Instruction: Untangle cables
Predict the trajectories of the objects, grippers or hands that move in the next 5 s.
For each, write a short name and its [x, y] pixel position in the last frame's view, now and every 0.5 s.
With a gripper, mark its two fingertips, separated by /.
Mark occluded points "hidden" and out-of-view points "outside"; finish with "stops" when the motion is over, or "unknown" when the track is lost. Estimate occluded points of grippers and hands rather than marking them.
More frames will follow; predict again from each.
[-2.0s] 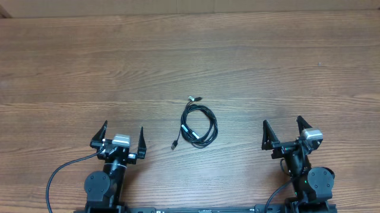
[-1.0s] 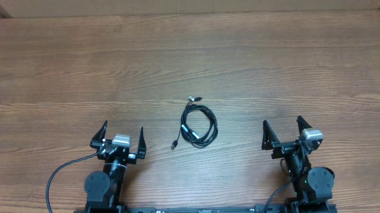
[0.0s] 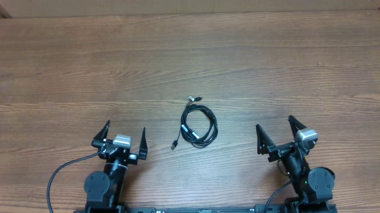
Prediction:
black cable bundle: [198, 125] [198, 125] [198, 125] [198, 125] [198, 125] [199, 124] [201, 117] [202, 108] [197, 88] [195, 76] [204, 76]
robot's left gripper: [111, 122]/[143, 129] [119, 123]/[151, 135] [131, 102]/[160, 115] [157, 84]/[183, 95] [175, 106]/[187, 106] [180, 117]/[192, 116] [184, 117]/[185, 117] [187, 96]/[187, 96] [172, 74]/[172, 74] [174, 73]/[175, 72] [188, 74]/[188, 74]
robot's right gripper: [259, 125]/[287, 117] [250, 135]/[273, 122] [251, 125]/[276, 115] [242, 104]/[266, 106] [240, 104]/[261, 107] [240, 104]/[261, 107] [240, 104]/[261, 107] [233, 101]/[249, 104] [233, 84]/[246, 96] [207, 91]/[220, 99] [212, 89]/[223, 97]

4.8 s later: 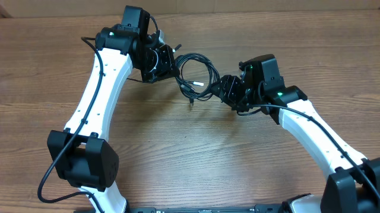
black cable bundle: [197, 76] [214, 76] [204, 78] [195, 80] [195, 80] [197, 78] [199, 74] [195, 68] [191, 75] [207, 96] [216, 99]
robot's left gripper: [179, 73]/[179, 73] [204, 62]/[204, 62] [192, 63]/[192, 63] [193, 66]/[193, 66] [191, 74]/[191, 74] [193, 68]/[193, 68] [194, 58]/[194, 57] [188, 53]/[188, 52] [186, 54]/[188, 53] [175, 68]/[179, 67] [182, 73]/[192, 72]
robot's right gripper: [209, 89]/[221, 97] [224, 101]/[238, 110] [219, 103]/[241, 112] [208, 87]/[223, 92] [207, 82]/[221, 86] [202, 86]/[213, 89] [189, 86]/[199, 86] [183, 84]/[189, 82] [188, 88]/[188, 88] [199, 94]/[199, 94] [207, 100]/[207, 100]

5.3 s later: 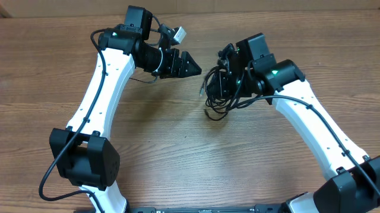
black cable bundle: [219, 92] [218, 91] [218, 95] [206, 91] [192, 85] [192, 91] [190, 90] [197, 84] [197, 70] [195, 55] [188, 63]
robot's left gripper: [188, 72]/[201, 71] [201, 74]/[214, 72] [218, 76]/[220, 75] [200, 69]/[201, 69] [191, 72]/[191, 72] [190, 77]/[190, 77] [187, 74]/[187, 74] [182, 76]/[182, 76] [179, 72]/[179, 72] [183, 38]/[183, 38] [181, 45]/[181, 45]
robot's right gripper: [209, 90]/[209, 90] [208, 90]/[208, 90] [209, 90]/[209, 90] [215, 78]/[224, 80] [222, 73]/[233, 75] [211, 80]/[219, 80] [209, 88]/[210, 88] [235, 72]/[235, 72] [269, 73]/[269, 73] [260, 74]/[269, 78] [215, 72]/[231, 75]

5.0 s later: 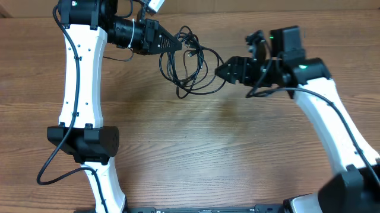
black cable bundle: [188, 63] [186, 65] [180, 66] [185, 64] [191, 64] [194, 63] [194, 62] [193, 63] [193, 65] [195, 63] [197, 61]
robot's left gripper: [181, 45]/[181, 45] [180, 46]/[180, 46] [177, 45]/[177, 45] [179, 44]/[179, 44] [192, 45]/[192, 45] [192, 43]/[192, 43] [192, 42]/[192, 42] [192, 45]/[192, 45] [193, 44]/[193, 43] [195, 37]/[195, 37] [195, 34]/[195, 33]
robot's right gripper: [215, 72]/[231, 75] [235, 83]/[252, 93] [229, 85]/[246, 92] [218, 70]/[231, 69] [212, 64]/[230, 69] [230, 79]/[249, 86] [244, 83]/[265, 90] [231, 61]/[244, 61] [209, 53]/[226, 56] [212, 48]/[230, 56] [207, 43]/[218, 51]

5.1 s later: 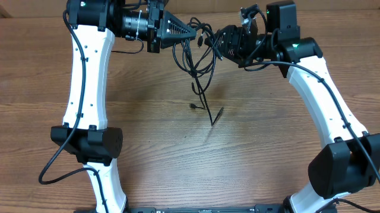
black cable bundle: [198, 60] [199, 57] [204, 57] [203, 75] [188, 87] [195, 82] [194, 69] [189, 56] [188, 47] [191, 44] [190, 56]
robot's left gripper: [195, 33]/[195, 33] [195, 31]/[195, 31] [196, 33]/[196, 33] [183, 49]/[183, 49] [171, 55]/[171, 55] [194, 57]/[194, 57] [188, 27]/[188, 27] [185, 19]/[185, 19] [185, 14]/[185, 14] [186, 17]/[186, 17] [185, 50]/[185, 50]
robot's right gripper: [207, 42]/[219, 51] [222, 51]/[238, 62] [238, 75]/[258, 85] [252, 95]/[274, 103] [242, 103]/[266, 106] [225, 81]/[245, 81] [209, 64]/[227, 64] [203, 52]/[219, 52] [200, 51]/[215, 53] [207, 46]/[213, 47] [232, 48]/[232, 48]

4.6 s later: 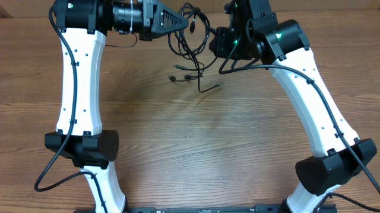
black cable bundle: [192, 46] [190, 58] [188, 67] [187, 69] [187, 71] [185, 70] [188, 60] [191, 65] [190, 68] [190, 71] [191, 71]
robot's left gripper: [186, 23]/[186, 23] [185, 53]/[185, 53] [182, 57]/[182, 57] [186, 58]/[186, 58] [189, 59]/[189, 59] [183, 57]/[184, 57] [184, 38]/[185, 38] [171, 31]/[171, 31] [168, 38]/[169, 37] [175, 40]/[175, 40] [156, 47]/[167, 39]
robot's right gripper: [213, 47]/[218, 47] [232, 50]/[232, 50] [223, 63]/[223, 63] [214, 61]/[229, 60] [204, 55]/[216, 58] [202, 55]/[214, 59] [207, 63]/[220, 64] [200, 67]/[213, 63] [190, 67]/[199, 53] [187, 65]/[189, 62] [198, 57]/[198, 57]

